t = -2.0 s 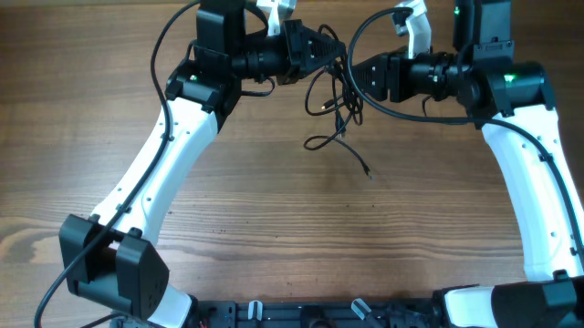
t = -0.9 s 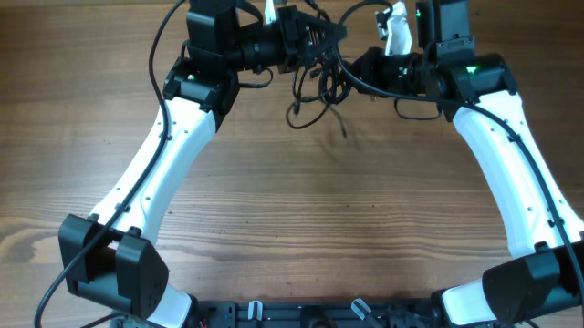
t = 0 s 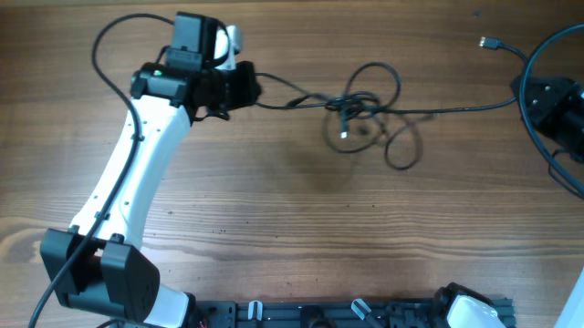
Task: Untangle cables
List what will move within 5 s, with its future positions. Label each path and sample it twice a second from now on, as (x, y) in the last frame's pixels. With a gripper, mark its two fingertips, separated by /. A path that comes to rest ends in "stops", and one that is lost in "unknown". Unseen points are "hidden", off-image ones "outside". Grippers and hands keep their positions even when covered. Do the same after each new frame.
long black cable: (391, 100) (394, 120) (442, 148) (439, 149) (383, 104) (383, 108) (379, 112) (370, 117) (353, 116) (340, 114) (330, 103)
black USB cable: (345, 111) (345, 128) (410, 166) (417, 171) (364, 139) (367, 141) (364, 139) (352, 135) (335, 135) (329, 146) (331, 148)
black cable with silver plug: (387, 130) (376, 146) (415, 180) (410, 187) (352, 161) (352, 158) (349, 161) (345, 158) stops
robot's left gripper: (257, 89)/(257, 89) (274, 94)/(276, 94) (304, 90)/(327, 103) (348, 100)/(369, 111) (349, 137)/(363, 155) (337, 124)/(352, 141) (346, 129)/(359, 146) (350, 136)/(350, 136) (346, 91)/(346, 91) (355, 53)/(355, 54) (331, 8)/(331, 8)
robot's right gripper: (515, 82)/(515, 82) (507, 94)/(508, 95) (503, 103)/(503, 103) (467, 100)/(467, 101) (414, 45)/(414, 45) (409, 50)/(409, 50) (407, 56)/(407, 56) (406, 64)/(407, 64) (436, 94)/(437, 94) (409, 93)/(428, 102) (408, 79)/(429, 87)

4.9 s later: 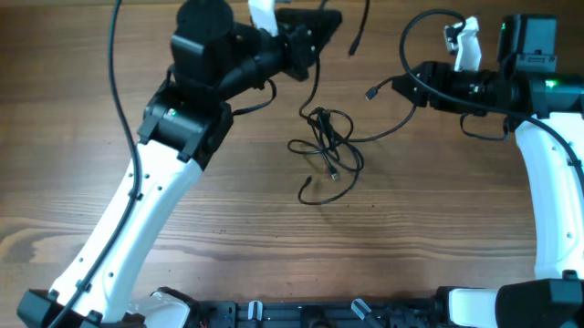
long black cable: (328, 102) (334, 109) (335, 113) (334, 117) (336, 128) (356, 124) (366, 120) (369, 118) (369, 108) stops
black USB cable: (328, 149) (343, 146) (349, 146) (349, 149) (351, 141) (360, 131) (365, 126) (367, 125) (365, 114) stops
black cable with silver plug: (343, 158) (359, 146) (366, 142) (367, 142) (360, 144) (344, 156) (337, 161) (336, 161) (332, 148) (343, 156) (343, 156)
robot's left gripper: (337, 15)/(337, 15) (323, 20)/(323, 20) (308, 34)/(308, 34) (304, 43)/(304, 43) (270, 91)/(281, 87) (294, 82)/(312, 78) (329, 80)/(346, 80) (353, 91)/(368, 94) (368, 75)/(381, 78) stops
robot's right gripper: (396, 84)/(417, 89) (413, 84)/(435, 90) (366, 103)/(380, 104) (362, 116)/(364, 116) (369, 85)/(369, 85) (374, 84)/(374, 84) (376, 83)/(376, 83) (375, 80)/(375, 80) (370, 80)/(370, 80) stops

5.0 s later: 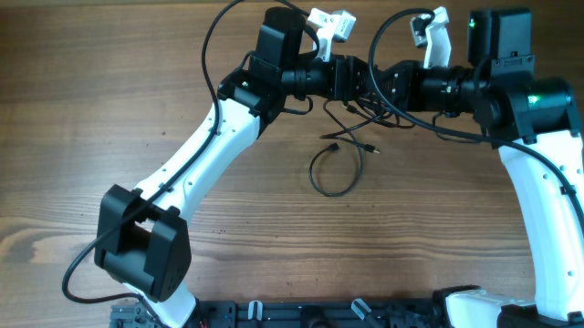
long black cable: (370, 108) (372, 107) (372, 106) (372, 104) (367, 98) (360, 92) (363, 101) (347, 99) (339, 103) (351, 94) (345, 97)
black USB cable: (367, 117) (368, 116) (370, 115) (370, 113) (368, 108) (362, 102) (366, 113) (351, 114) (344, 118) (350, 110) (343, 118)
black cable with silver plug: (343, 156) (343, 156) (343, 156) (343, 156) (350, 152) (367, 145) (372, 146) (358, 151) (347, 160) (342, 157) (351, 152)
robot's left gripper: (369, 73)/(383, 76) (369, 72)/(383, 76) (369, 72)/(384, 75) (366, 68)/(384, 72) (363, 60)/(385, 65) (369, 46)/(384, 48) (375, 63)/(375, 63) (353, 69)/(354, 69) (350, 74)/(350, 74) (343, 80)/(343, 80) (334, 83)/(335, 82)
robot's right gripper: (370, 84)/(370, 84) (370, 88)/(370, 88) (370, 88)/(370, 88) (370, 88)/(370, 88) (370, 85)/(370, 85) (361, 83)/(361, 83) (355, 79)/(373, 84) (384, 75)/(415, 76) (353, 86)/(364, 81) (376, 74)/(376, 74) (474, 76)/(475, 76)

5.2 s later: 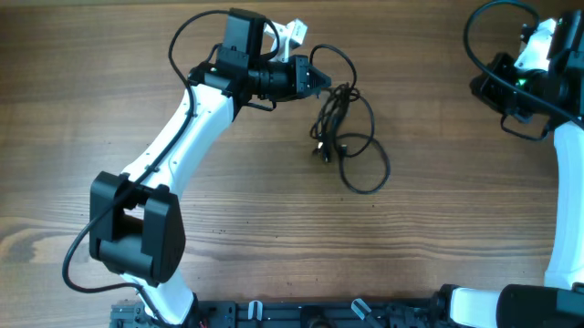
long black cable: (336, 102) (334, 88) (326, 66) (301, 78) (305, 91) (244, 85) (195, 125) (209, 154) (220, 161) (217, 169) (220, 171)
black USB cable: (336, 126) (337, 111) (326, 92) (290, 105) (286, 116) stops
black cable with silver plug: (358, 149) (361, 140) (356, 116) (335, 103) stops
robot's left gripper: (328, 82)/(328, 82) (322, 65)/(322, 65) (315, 0)/(315, 0) outside outside (265, 14)/(265, 14) (227, 22)/(227, 22) (236, 104)/(237, 104) (234, 164)/(243, 160) (243, 167)/(281, 158) (177, 117)/(213, 93)
robot's right gripper: (471, 83)/(473, 85) (414, 82)/(433, 84) (385, 78)/(410, 79) (376, 69)/(398, 69) (408, 82)/(430, 87) (404, 99)/(429, 100) (347, 93)/(372, 86) (352, 95)/(382, 90) (357, 96)/(390, 92) (361, 88)/(396, 89) (303, 115)/(334, 115)

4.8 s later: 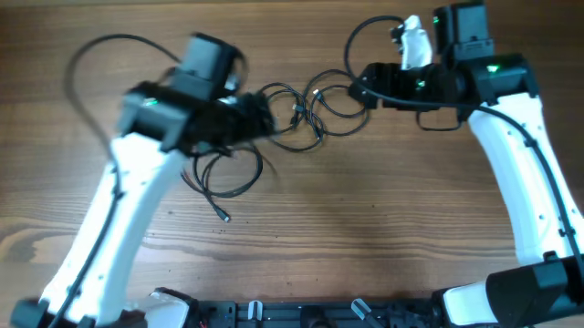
long black cable: (219, 173) (220, 167) (221, 165) (221, 166) (221, 158) (281, 115) (460, 41) (524, 55) (541, 75) (533, 88) (531, 89)
robot's left gripper: (229, 132)/(269, 118) (158, 119)/(198, 87) (157, 118)/(198, 86) (130, 112)/(168, 76) (128, 113)/(166, 76) (128, 112)/(166, 76) (131, 115)/(169, 79) (161, 105)/(201, 74) (186, 98)/(229, 71) (187, 97)/(229, 70) (218, 99)/(258, 86)
robot's right gripper: (347, 92)/(380, 95) (258, 147)/(283, 145) (249, 148)/(265, 145) (246, 154)/(255, 150) (253, 152)/(254, 152) (290, 75)/(290, 75) outside outside (564, 50)/(582, 80) outside (391, 52)/(419, 62)

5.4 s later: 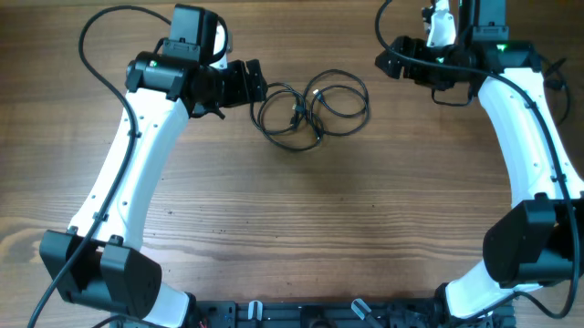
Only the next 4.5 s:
black USB cable: (286, 118) (286, 118) (286, 118) (286, 118) (286, 118) (286, 118) (286, 118) (289, 116) (283, 93) (273, 62)
black cable with silver plug: (337, 105) (337, 105) (337, 105) (337, 105) (337, 105) (337, 105) (337, 105) (337, 105) (326, 114) (311, 125)
robot's left gripper: (224, 97)/(266, 87) (224, 96)/(267, 86) (224, 96)/(267, 85) (225, 96)/(267, 81) (229, 97)/(268, 80) (237, 96)/(269, 80) (245, 115)/(267, 110) (256, 126)/(268, 120) (258, 136)/(258, 136) (244, 69)/(244, 69)
robot's right gripper: (378, 62)/(407, 71) (381, 66)/(411, 75) (382, 69)/(413, 78) (382, 69)/(413, 79) (382, 71)/(413, 80) (383, 74)/(414, 84) (383, 77)/(414, 86) (383, 77)/(415, 87) (381, 81)/(412, 90) (364, 66)/(383, 64)

